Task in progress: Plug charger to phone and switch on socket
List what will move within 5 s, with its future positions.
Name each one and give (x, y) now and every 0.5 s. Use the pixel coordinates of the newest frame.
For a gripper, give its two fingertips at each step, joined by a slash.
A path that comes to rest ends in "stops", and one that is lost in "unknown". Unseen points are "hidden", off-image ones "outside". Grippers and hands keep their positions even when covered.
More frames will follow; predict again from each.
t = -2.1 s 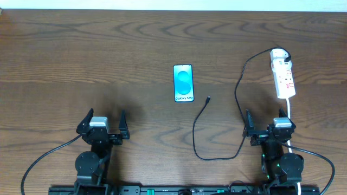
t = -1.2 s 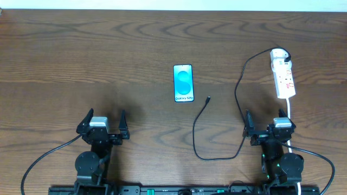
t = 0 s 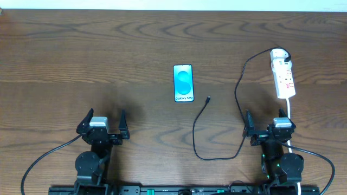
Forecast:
robot's left gripper: (94, 111)/(123, 111) (94, 111)/(123, 111) (94, 111)/(123, 111) (94, 111)/(123, 111) (94, 111)/(123, 111) (95, 109)/(124, 110) (93, 98)/(125, 103) (115, 81)/(142, 86) (117, 89)/(145, 88) (123, 92)/(153, 89) (123, 84)/(152, 83)

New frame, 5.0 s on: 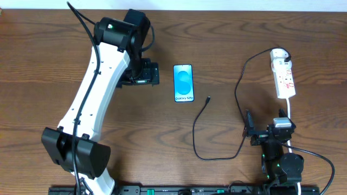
robot's left gripper: (123, 84)/(152, 83) (129, 80)/(157, 74) (150, 72)/(177, 67) (166, 78)/(190, 75) (170, 75)/(194, 73) (170, 79)/(194, 77) (172, 81)/(195, 79) (173, 81)/(196, 80) (172, 84)/(195, 83) stops

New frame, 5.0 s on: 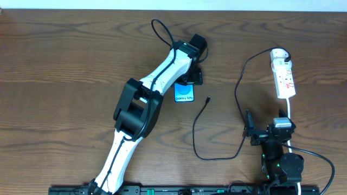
blue Galaxy smartphone: (183, 83) (183, 83) (183, 83) (185, 73) (187, 64) (188, 54) (183, 50) (178, 45) stops
robot's left gripper: (174, 84)/(194, 83) (175, 84)/(193, 83) (175, 83)/(192, 83) (178, 79)/(197, 78) (188, 72)/(203, 62) (185, 61)/(192, 42) (184, 57)/(189, 35) (177, 54)/(181, 31) stops
robot's right gripper: (248, 111)/(278, 109) (248, 111)/(278, 109) (248, 111)/(278, 109) (248, 111)/(278, 109) (248, 111)/(278, 109) (248, 111)/(278, 109) (248, 111)/(278, 109) (248, 111)/(278, 109) (248, 111)/(278, 109) (247, 110)/(277, 107) (252, 120)/(274, 102)

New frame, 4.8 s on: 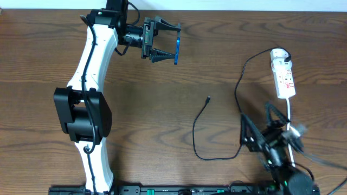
blue Galaxy smartphone: (177, 44) (177, 44) (177, 44) (177, 44) hidden hidden hidden hidden hidden hidden (184, 39)
robot's right gripper: (243, 115)/(264, 103) (254, 100)/(284, 89) (222, 82)/(245, 72) (169, 68)/(198, 61) (166, 56)/(193, 56) (166, 49)/(185, 50) (167, 48)/(180, 49) (172, 47)/(178, 48) (176, 48)/(177, 48) (181, 45)/(181, 45) (193, 37)/(193, 37)

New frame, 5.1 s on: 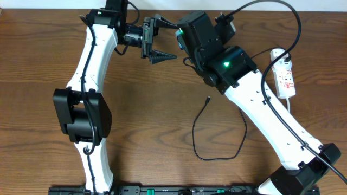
blue Galaxy smartphone: (184, 39) (179, 40) (179, 39) (177, 39) (176, 40) (175, 41) (175, 41) (175, 41) (171, 46) (166, 48) (165, 49)
robot's left gripper: (176, 54)/(179, 28) (176, 51)/(179, 31) (176, 51)/(179, 32) (176, 51)/(179, 33) (177, 46)/(178, 38) (177, 43)/(178, 41) (177, 43)/(177, 42) (175, 42)/(176, 41) (171, 48)/(172, 48) (166, 52)/(166, 52) (165, 52)/(166, 52)
robot's right gripper: (190, 38)/(190, 38) (184, 44)/(184, 44) (187, 42)/(187, 42) (183, 43)/(183, 43) (181, 44)/(181, 44) (180, 45)/(180, 45) (180, 34)/(181, 52) (199, 17)/(215, 44) (213, 65)/(241, 74) (205, 92)/(224, 98) (205, 96)/(219, 103)

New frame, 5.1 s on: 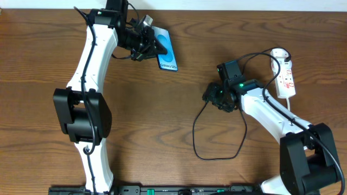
blue Galaxy smartphone: (165, 49) (165, 49) (165, 49) (165, 49) (164, 50) (165, 49) (175, 30) (183, 18) (190, 10) stops
black charger cable: (232, 111) (232, 111) (232, 111) (232, 111) (232, 111) (232, 110) (229, 104) (225, 99) (221, 94) (219, 91) (217, 89)
robot's left gripper: (165, 52)/(166, 52) (165, 53)/(166, 52) (165, 53)/(166, 52) (165, 53)/(166, 53) (165, 54)/(166, 53) (165, 54)/(166, 53) (178, 32)/(178, 32) (186, 19)/(186, 18) (190, 13)/(191, 13) (192, 14)/(192, 13) (192, 16)/(192, 15)
robot's right gripper: (204, 95)/(217, 102) (205, 99)/(214, 105) (206, 102)/(211, 106) (204, 102)/(209, 105) (205, 102)/(208, 104) (206, 102)/(206, 102) (201, 85)/(201, 85) (193, 80)/(193, 80) (190, 71)/(190, 71) (190, 66)/(190, 66) (190, 63)/(190, 63)

